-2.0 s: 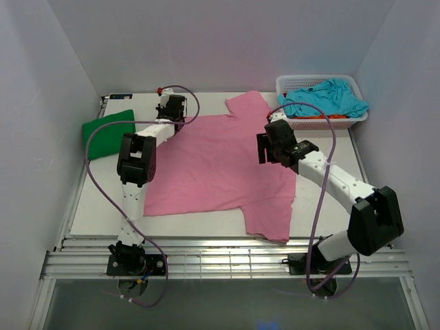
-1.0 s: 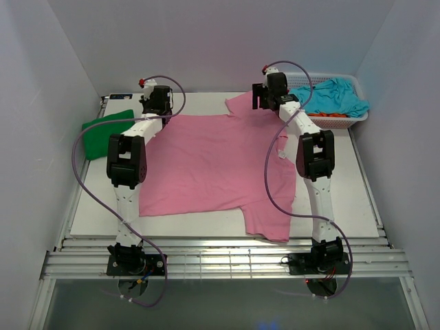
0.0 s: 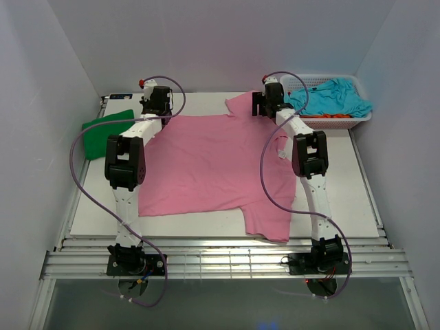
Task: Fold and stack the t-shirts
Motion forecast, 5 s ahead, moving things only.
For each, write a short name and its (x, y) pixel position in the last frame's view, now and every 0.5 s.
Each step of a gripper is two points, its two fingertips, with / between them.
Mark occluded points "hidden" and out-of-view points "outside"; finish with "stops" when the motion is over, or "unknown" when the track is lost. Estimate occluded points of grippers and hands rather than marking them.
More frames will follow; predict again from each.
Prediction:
robot's left gripper: (148, 113)/(148, 113) (149, 113)/(149, 113) (147, 120)/(147, 120) (146, 119)/(146, 119) (148, 118)/(148, 118) (148, 118)/(148, 118) (148, 119)/(148, 119) (150, 126)/(150, 126) (150, 121)/(150, 121) (149, 127)/(149, 127) (146, 127)/(146, 127)
robot's right gripper: (257, 111)/(272, 109) (259, 110)/(275, 109) (258, 111)/(274, 109) (261, 119)/(277, 117) (260, 104)/(277, 101) (262, 92)/(278, 91) (249, 101)/(264, 98) (251, 116)/(258, 114) (255, 131)/(255, 131) (258, 146)/(258, 146) (255, 142)/(262, 140)

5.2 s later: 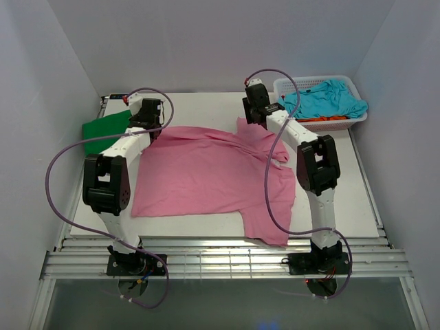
pink t-shirt: (221, 174) (219, 177) (219, 177) (219, 177) (218, 174) (217, 169) (218, 170) (218, 174) (218, 180) (218, 183) (217, 184)
robot's left gripper: (145, 128)/(145, 128) (135, 133)/(136, 133) (132, 137)/(132, 137) (132, 137)/(132, 137) (134, 135)/(134, 135) (141, 119)/(141, 119) (140, 123)/(140, 123) (136, 135)/(136, 135) (135, 143)/(135, 143) (132, 146)/(132, 146) (133, 152)/(133, 152)
robot's right gripper: (253, 118)/(262, 116) (259, 124)/(268, 122) (259, 116)/(271, 113) (255, 119)/(264, 118) (262, 116)/(262, 116) (267, 102)/(267, 102) (267, 98)/(267, 98) (271, 110)/(271, 110) (272, 125)/(272, 125) (275, 134)/(275, 134) (276, 149)/(276, 149)

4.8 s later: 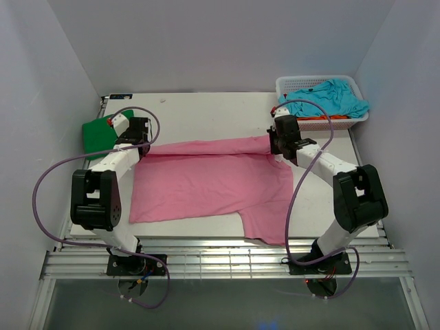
robot's left gripper: (133, 150)/(133, 150) (129, 164)/(138, 157) (139, 155)/(143, 152) (155, 148)/(155, 148) (173, 137)/(173, 137) (203, 136)/(203, 136) (209, 142)/(209, 142) (212, 149)/(212, 149) stops
robot's right gripper: (275, 145)/(275, 145) (276, 155)/(281, 154) (273, 146)/(283, 145) (251, 136)/(260, 135) (247, 134)/(255, 132) (250, 141)/(254, 140) (254, 148)/(254, 148) (257, 152)/(257, 152) (251, 168)/(251, 168) (251, 177)/(252, 177) (249, 174)/(264, 170)

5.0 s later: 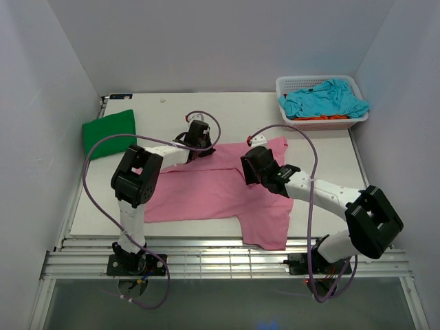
robot's left gripper: (213, 150)/(213, 150) (244, 136)/(244, 136) (245, 153)/(245, 153) (246, 154)/(246, 154) (245, 154)/(245, 154) (244, 155)/(244, 155) stops
robot's right gripper: (249, 174)/(264, 170) (260, 158)/(273, 156) (269, 159)/(272, 158) (276, 166)/(278, 166) (266, 183)/(272, 182) (260, 184)/(267, 182) (251, 186)/(258, 184) (248, 187)/(253, 185) (251, 185)/(251, 185) (245, 184)/(245, 184) (237, 189)/(240, 187)

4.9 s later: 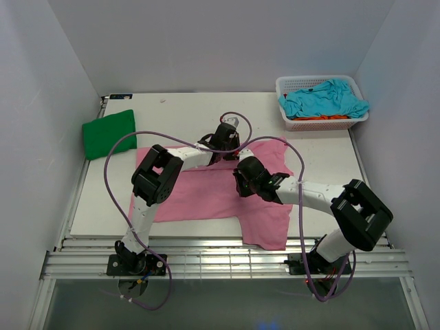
pink t-shirt: (217, 187) (217, 187) (217, 187) (217, 187) (218, 186) (217, 184) (217, 175) (217, 168) stops
robot's left gripper: (242, 156)/(242, 156) (236, 141)/(236, 141) (171, 146)/(171, 146) (157, 152)/(157, 152) (150, 160)/(150, 160) (147, 158)/(147, 158) (150, 146)/(150, 146) (147, 135)/(148, 135) (148, 140)/(154, 136) (136, 197)/(144, 191) (132, 204)/(145, 194)
robot's right gripper: (237, 189)/(240, 188) (252, 161)/(256, 160) (266, 145)/(266, 145) (271, 147)/(271, 147) (274, 147)/(274, 147) (275, 145)/(275, 145) (272, 132)/(272, 132) (269, 132)/(278, 131) (260, 148)/(271, 145) (258, 186)/(270, 184) (264, 194)/(276, 192)

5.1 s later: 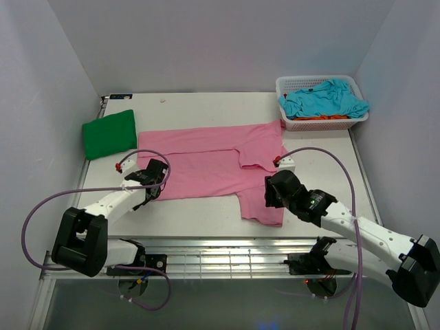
pink t-shirt: (217, 168) (217, 168) (217, 168) (217, 168) (217, 167) (217, 167) (216, 166) (216, 165) (215, 164) (214, 159) (213, 153)
robot's left gripper: (133, 203)/(145, 194) (135, 201)/(147, 192) (137, 200)/(148, 192) (136, 200)/(148, 191) (137, 200)/(146, 192) (133, 202)/(141, 195) (130, 201)/(138, 195) (134, 192)/(134, 192) (137, 190)/(137, 190) (141, 170)/(141, 170) (141, 158)/(141, 158)
robot's right gripper: (266, 196)/(277, 194) (272, 214)/(284, 213) (274, 224)/(284, 223) (280, 224)/(280, 224) (280, 218)/(280, 218) (280, 217)/(280, 217) (280, 217)/(280, 217) (280, 216)/(280, 216) (275, 193)/(275, 193) (279, 167)/(279, 167) (272, 141)/(272, 141)

